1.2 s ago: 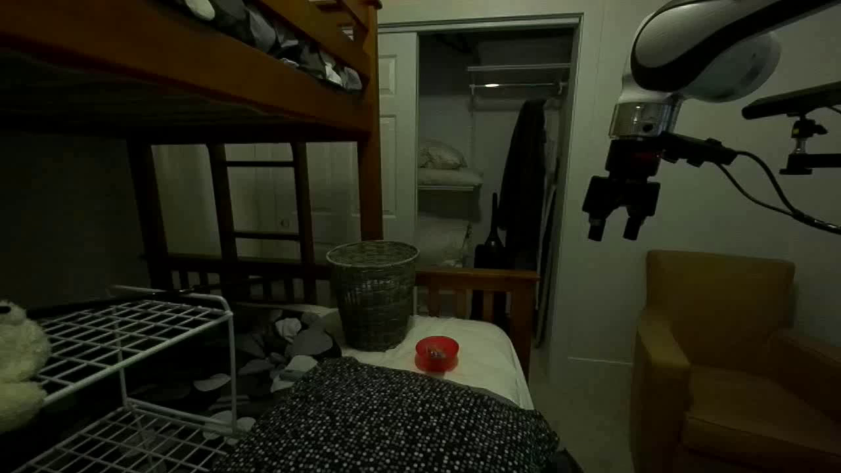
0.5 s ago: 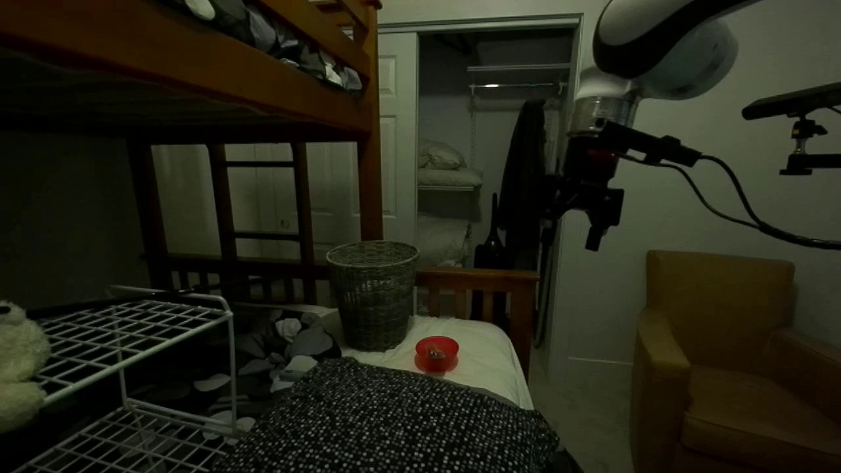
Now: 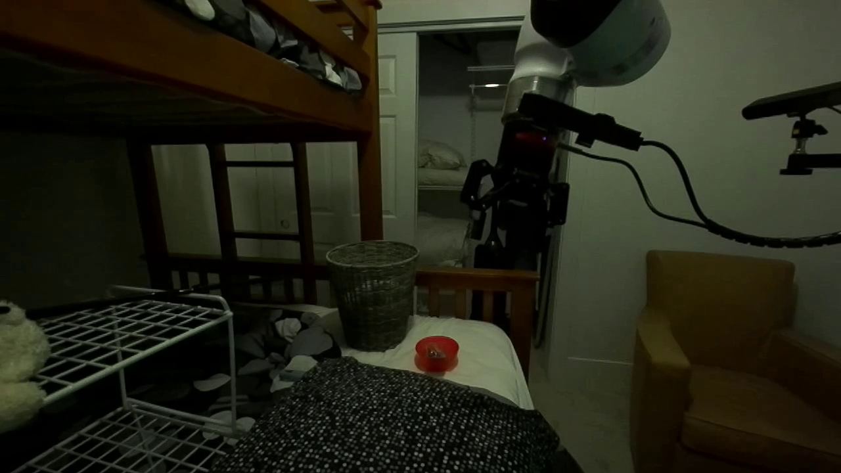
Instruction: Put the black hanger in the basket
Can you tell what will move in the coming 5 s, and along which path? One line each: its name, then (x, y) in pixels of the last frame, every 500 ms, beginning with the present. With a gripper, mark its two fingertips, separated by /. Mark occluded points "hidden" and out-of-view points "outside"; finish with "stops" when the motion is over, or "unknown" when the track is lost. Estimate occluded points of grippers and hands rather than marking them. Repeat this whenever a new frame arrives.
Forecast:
black clothes hanger: (116, 305) (116, 305) (116, 305) (116, 305) (116, 305) (112, 301) (108, 297) (105, 301) (105, 302) (103, 297) (107, 268)
gripper: (534, 252)/(480, 242) (468, 251)/(410, 222) (376, 250)/(320, 217) (354, 269)/(299, 237) (323, 298)/(274, 268) (291, 310)/(261, 290) (270, 308)/(263, 304) (275, 311)/(239, 286) (282, 320)/(236, 288) (260, 313)/(244, 301) (259, 287)/(252, 281)

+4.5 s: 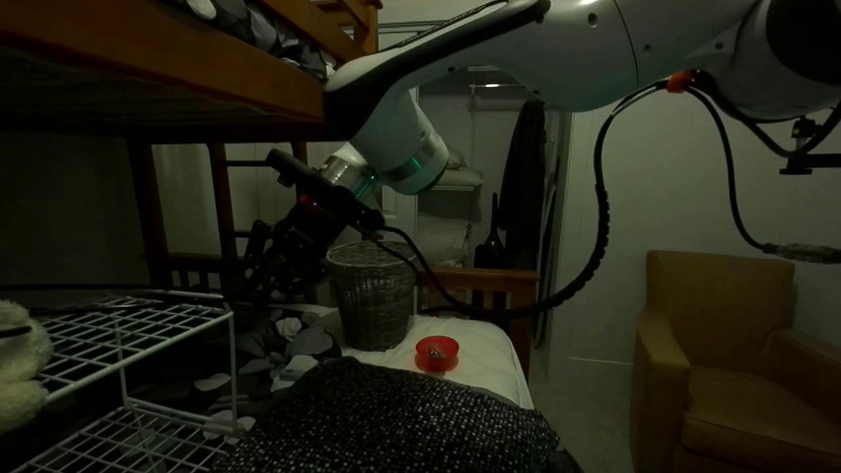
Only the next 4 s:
black clothes hanger: (103, 297) (107, 266) (203, 230) (306, 193) (382, 213) (408, 221) (427, 229) (415, 238) (407, 251)
gripper: (258, 311)/(244, 300) (260, 282)/(254, 277) (320, 205)/(317, 201) (396, 185)/(395, 181) (470, 208)/(468, 204) (470, 204)/(469, 200) (496, 212)/(494, 209) (453, 208)/(451, 206) (449, 199)/(447, 196)

